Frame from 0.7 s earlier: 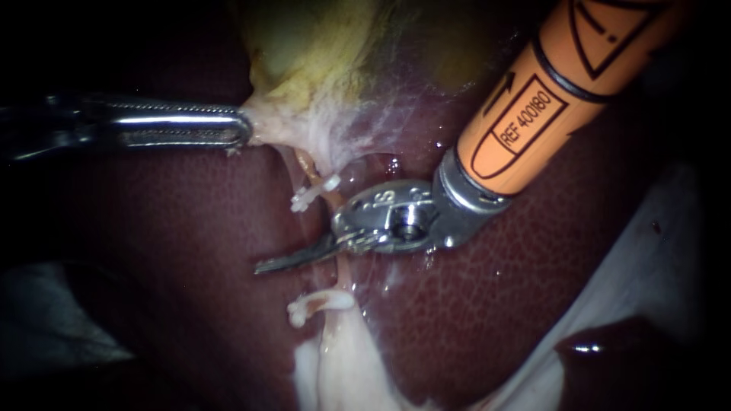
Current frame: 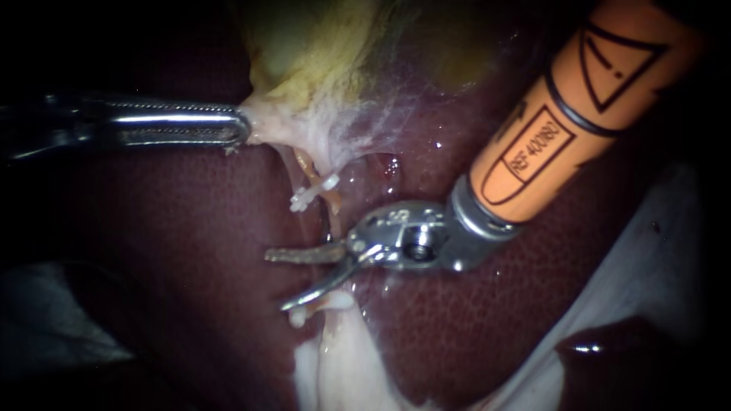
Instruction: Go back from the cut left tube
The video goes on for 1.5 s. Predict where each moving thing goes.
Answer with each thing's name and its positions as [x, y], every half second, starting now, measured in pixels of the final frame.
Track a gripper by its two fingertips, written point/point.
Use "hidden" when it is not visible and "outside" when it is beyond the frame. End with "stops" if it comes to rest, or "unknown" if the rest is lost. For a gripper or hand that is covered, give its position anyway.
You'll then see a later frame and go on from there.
left gripper: [251, 120]/[250, 135] [248, 116]/[247, 132] [248, 116]/[247, 132] [270, 137]/[268, 152]
right gripper: [265, 256]/[282, 308] [395, 223]/[405, 290] [452, 196]/[457, 266] [455, 198]/[459, 267]

